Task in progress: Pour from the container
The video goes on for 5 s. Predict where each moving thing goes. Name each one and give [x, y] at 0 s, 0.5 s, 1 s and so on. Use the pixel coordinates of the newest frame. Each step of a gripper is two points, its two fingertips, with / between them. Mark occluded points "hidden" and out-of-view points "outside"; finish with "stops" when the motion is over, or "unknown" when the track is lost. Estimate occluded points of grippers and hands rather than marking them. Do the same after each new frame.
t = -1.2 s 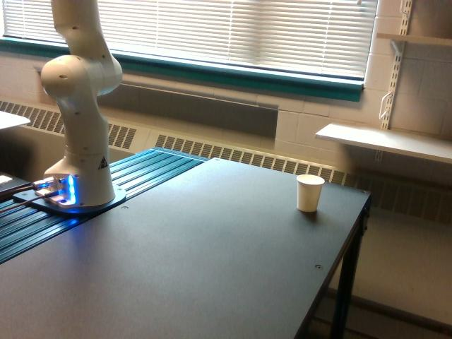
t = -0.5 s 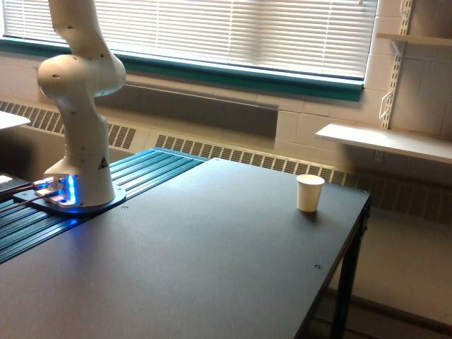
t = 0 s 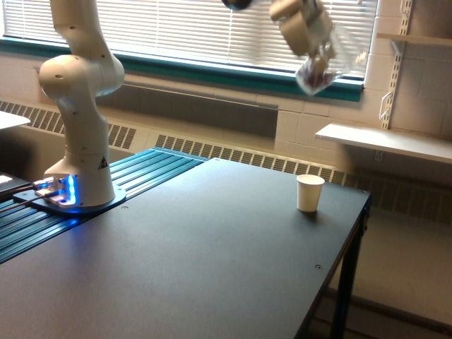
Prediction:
clear plastic cup: [329, 62] [314, 88] [299, 113] [284, 138] [281, 149] [280, 148] [280, 147] [279, 146] [285, 146] [292, 150] [294, 153]
red wrapped candy: [324, 80] [310, 102] [296, 124] [282, 146] [290, 161] [290, 161] [289, 161] [289, 160] [296, 165] [311, 190] [324, 217]
red wrapped candy: [315, 83] [299, 103] [283, 124] [268, 144] [266, 153] [270, 153] [275, 154] [280, 155] [285, 157] [300, 183] [315, 218]
red wrapped candy: [311, 78] [296, 98] [282, 118] [267, 138] [265, 146] [263, 145] [262, 144] [261, 143] hidden [296, 164] [309, 181]
red wrapped candy: [313, 72] [298, 93] [282, 113] [267, 133] [266, 141] [264, 140] [263, 139] [261, 138] hidden [292, 158] [302, 174]
gripper: [328, 59]/[329, 57] [305, 97]/[305, 96] [293, 117]/[294, 116] [284, 138]/[285, 136] [281, 148]/[282, 146] [278, 151]/[279, 150] [279, 148]/[280, 146] [278, 144]/[279, 142] [282, 144]/[284, 142] [288, 150]/[290, 148] [290, 150]/[292, 148]

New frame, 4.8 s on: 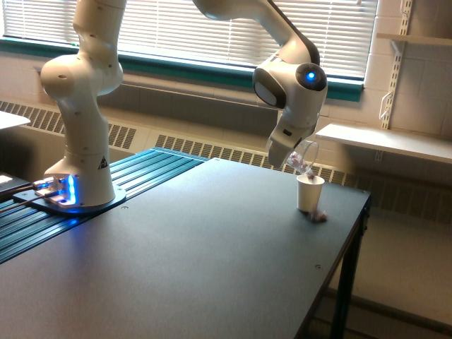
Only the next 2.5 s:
red wrapped candy: [321, 217] [327, 217] [333, 217] stops
red wrapped candy: [315, 216] [316, 221] [317, 225] stops
red wrapped candy: [310, 174] [308, 192] [306, 209] [305, 220] stops
red wrapped candy: [299, 166] [307, 186] [316, 205] [321, 217] stops

